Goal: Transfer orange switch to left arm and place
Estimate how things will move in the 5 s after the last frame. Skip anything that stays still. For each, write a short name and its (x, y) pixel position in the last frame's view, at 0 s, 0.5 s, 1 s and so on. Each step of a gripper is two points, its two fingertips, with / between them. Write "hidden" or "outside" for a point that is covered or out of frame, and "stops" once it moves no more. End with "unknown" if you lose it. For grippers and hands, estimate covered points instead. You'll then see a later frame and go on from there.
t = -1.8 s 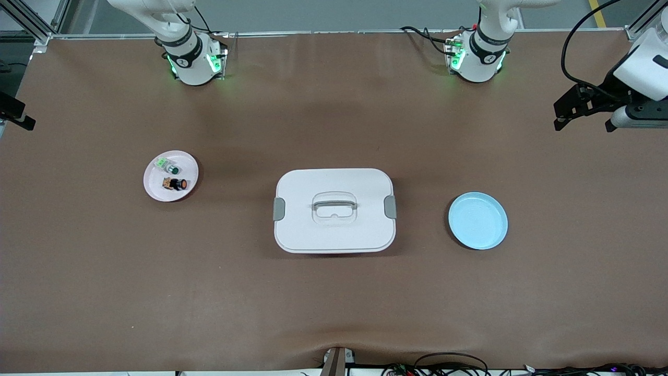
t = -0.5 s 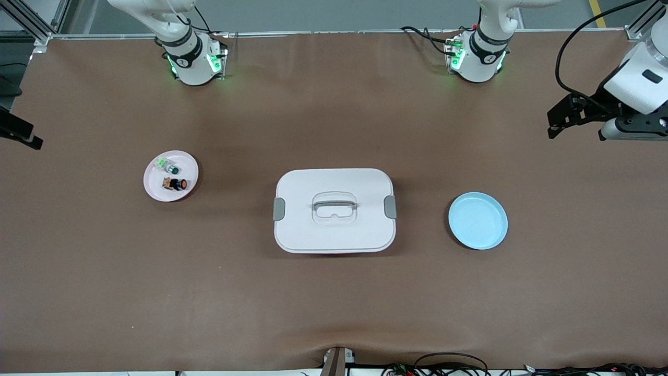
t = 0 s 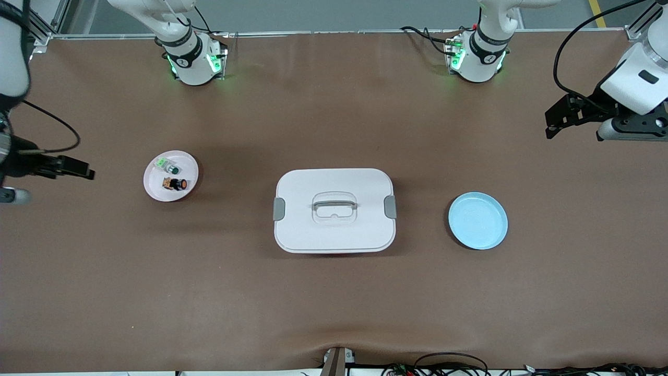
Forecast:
orange and black switch: (175, 184) (175, 184) (175, 184) (175, 184) (175, 184) (175, 184) (177, 182) (180, 178) (214, 167) (260, 155) (318, 146)
robot's left gripper: (549, 136)/(595, 138) (548, 138)/(594, 140) (549, 143)/(595, 146) (547, 145)/(594, 147) (543, 144)/(589, 147) (537, 144)/(583, 148) (536, 144)/(582, 148) (535, 144)/(581, 148) (535, 144)/(581, 148) (532, 143)/(578, 147) (505, 143)/(550, 151)
robot's right gripper: (58, 175)/(93, 176) (110, 181)/(138, 182) (137, 188)/(163, 189) (148, 188)/(173, 190) (157, 184)/(181, 186) (162, 184)/(186, 186) (167, 184)/(184, 186) (174, 176)/(190, 181) (200, 167)/(215, 182) (263, 150)/(274, 172) (323, 144)/(329, 170)

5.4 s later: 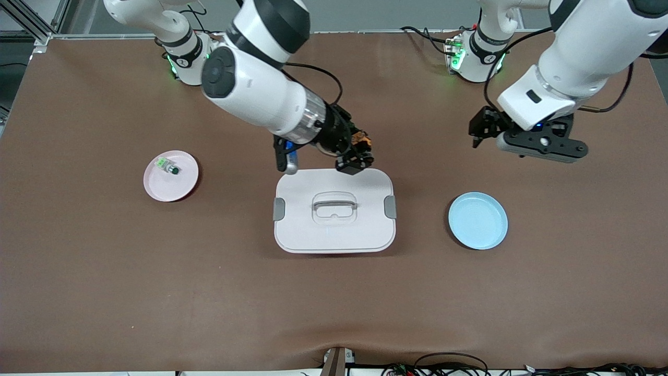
orange and black switch: (360, 140) (381, 143) (384, 141) (386, 140) (388, 141) (392, 147) (403, 163) (440, 186) (473, 208) hidden hidden
robot's left gripper: (476, 145)/(519, 153) (449, 134)/(485, 145) (424, 141)/(449, 149) (396, 137)/(422, 147) (379, 143)/(402, 152) (379, 149)/(389, 153) (388, 156)/(398, 160) (437, 183)/(448, 188) (469, 203)/(479, 211) (487, 222)/(493, 232) (483, 233)/(486, 243)
robot's right gripper: (361, 138)/(368, 164) (381, 140)/(387, 167) (383, 140)/(388, 166) (386, 137)/(390, 164) (388, 135)/(393, 162) (390, 137)/(394, 165) (394, 139)/(398, 172) (380, 149)/(387, 185) (316, 165)/(341, 189) (228, 170)/(265, 181) (139, 183)/(182, 181)

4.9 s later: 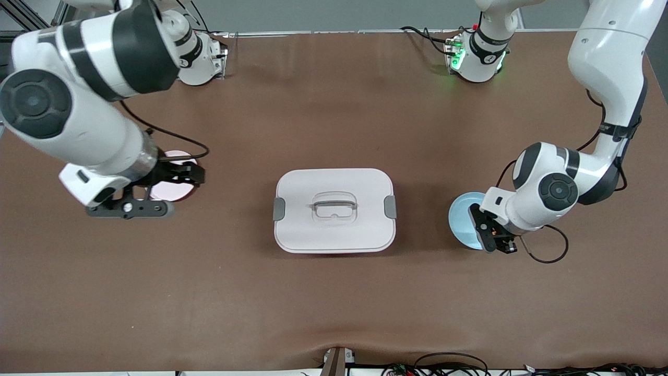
robot's left gripper: (486, 231)/(491, 242) (478, 229)/(479, 240) (478, 219)/(478, 229) (475, 212)/(475, 224) (489, 215)/(495, 244) (503, 233)/(528, 260) (517, 242)/(556, 261) (530, 235)/(573, 245) (527, 194)/(571, 198) (553, 149)/(601, 150) (544, 114)/(591, 117)
robot's right gripper: (154, 182)/(197, 182) (105, 175)/(148, 176) (83, 164)/(125, 168) (65, 161)/(106, 165) (48, 161)/(87, 165) (23, 152)/(65, 158) (17, 141)/(60, 150) (21, 141)/(62, 150) (26, 129)/(67, 137) (24, 128)/(65, 136) (19, 132)/(60, 140)

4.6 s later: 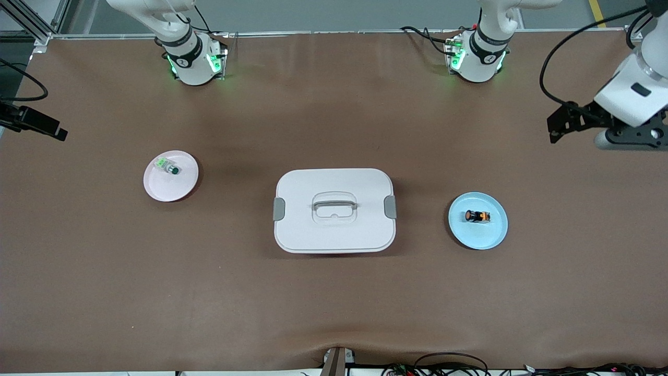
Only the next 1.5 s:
robot's left gripper: (553, 141)/(601, 143) (546, 111)/(592, 114) (549, 103)/(596, 106) (553, 103)/(601, 106)

